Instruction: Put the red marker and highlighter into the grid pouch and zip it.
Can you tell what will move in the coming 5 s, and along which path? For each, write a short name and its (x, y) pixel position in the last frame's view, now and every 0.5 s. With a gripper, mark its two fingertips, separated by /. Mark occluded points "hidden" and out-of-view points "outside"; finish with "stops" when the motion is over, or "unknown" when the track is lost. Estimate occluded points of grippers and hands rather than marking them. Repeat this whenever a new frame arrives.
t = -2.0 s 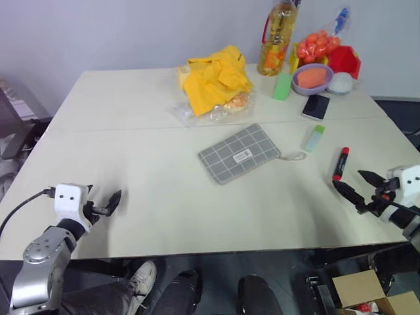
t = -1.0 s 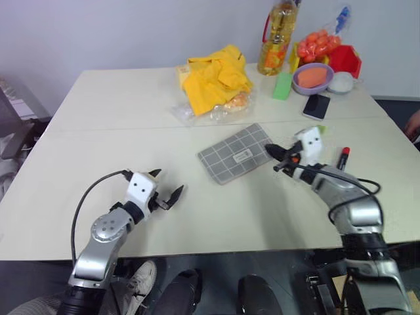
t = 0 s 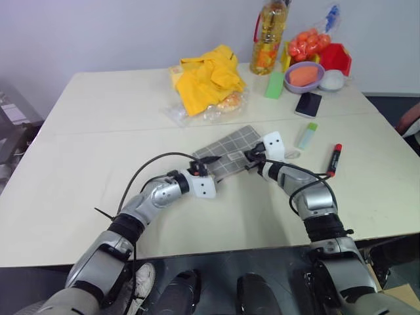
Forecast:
gray grid pouch: (231, 153) (218, 151) (203, 151) (199, 157) (200, 159) (212, 157) (210, 155) (201, 154) (204, 153) (209, 149) (211, 150)
green highlighter: (308, 136) (308, 136) (308, 136) (309, 136) (309, 136) (310, 136) (310, 137) (310, 137) (300, 136) (274, 136) (263, 148)
left gripper: (222, 157)/(222, 179) (206, 157)/(206, 171) (190, 160)/(191, 166) (188, 168)/(189, 174) (190, 174)/(191, 180) (201, 168)/(203, 173) (199, 166)/(200, 171) (191, 166)/(192, 172) (192, 165)/(193, 171) (188, 161)/(190, 167) (189, 162)/(191, 168)
right gripper: (243, 153)/(247, 150) (244, 151)/(258, 144) (243, 152)/(264, 141) (237, 157)/(255, 146) (232, 156)/(236, 153) (202, 179)/(206, 173) (230, 173)/(240, 161) (292, 142)/(309, 131) (291, 142)/(301, 136) (275, 147)/(285, 137) (265, 159)/(273, 149)

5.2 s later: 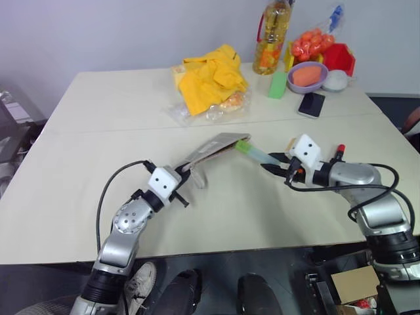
gray grid pouch: (211, 151) (211, 154) (213, 156) (217, 159) (222, 164) (227, 165) (229, 158) stops
green highlighter: (258, 154) (259, 155) (261, 155) (259, 163) (254, 171) (248, 166) (241, 159) hidden hidden hidden hidden
red and black marker: (337, 161) (337, 161) (337, 162) (339, 163) (340, 163) (340, 163) (340, 163) (313, 165) (286, 166) (268, 169) (267, 171)
left gripper: (190, 163)/(192, 169) (193, 168)/(195, 174) (196, 170)/(197, 176) (200, 172)/(200, 179) (205, 178)/(204, 184) (208, 178)/(207, 183) (209, 171)/(208, 177) (207, 170)/(207, 176) (206, 170)/(206, 176) (205, 169)/(205, 176) (207, 172)/(207, 178)
right gripper: (261, 165)/(268, 154) (262, 165)/(270, 155) (265, 166)/(272, 155) (264, 172)/(268, 161) (259, 182)/(261, 166) (266, 183)/(269, 157) (316, 156)/(339, 145) (302, 164)/(318, 154) (287, 171)/(296, 162) (277, 178)/(282, 170) (276, 178)/(280, 170)

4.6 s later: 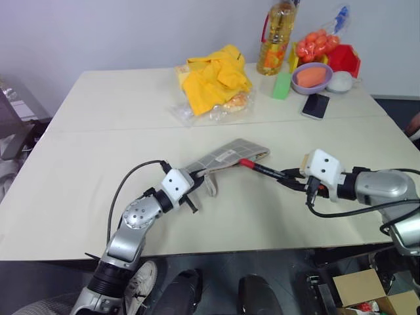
gray grid pouch: (226, 157) (226, 159) (214, 159) (220, 158) (225, 160) (230, 161) (236, 161) (249, 150) (255, 145) (246, 149) (239, 152)
red and black marker: (266, 171) (268, 171) (251, 173) (269, 160) (260, 161) (252, 162) (246, 161) (254, 148) (259, 141) hidden hidden
left gripper: (205, 169)/(205, 176) (208, 173)/(207, 179) (217, 178)/(216, 184) (203, 172)/(203, 179) (207, 173)/(207, 180) (211, 174)/(211, 181) (215, 173)/(215, 180) (220, 160)/(223, 166) (225, 154)/(227, 161) (217, 154)/(220, 159) (210, 156)/(213, 160)
right gripper: (276, 180)/(281, 171) (276, 177)/(280, 169) (258, 177)/(260, 169) (281, 166)/(283, 158) (271, 168)/(268, 160) (261, 171)/(253, 162) (256, 167)/(250, 152) (245, 168)/(258, 146) (232, 172)/(240, 163) (257, 153)/(261, 149) (284, 142)/(287, 139)

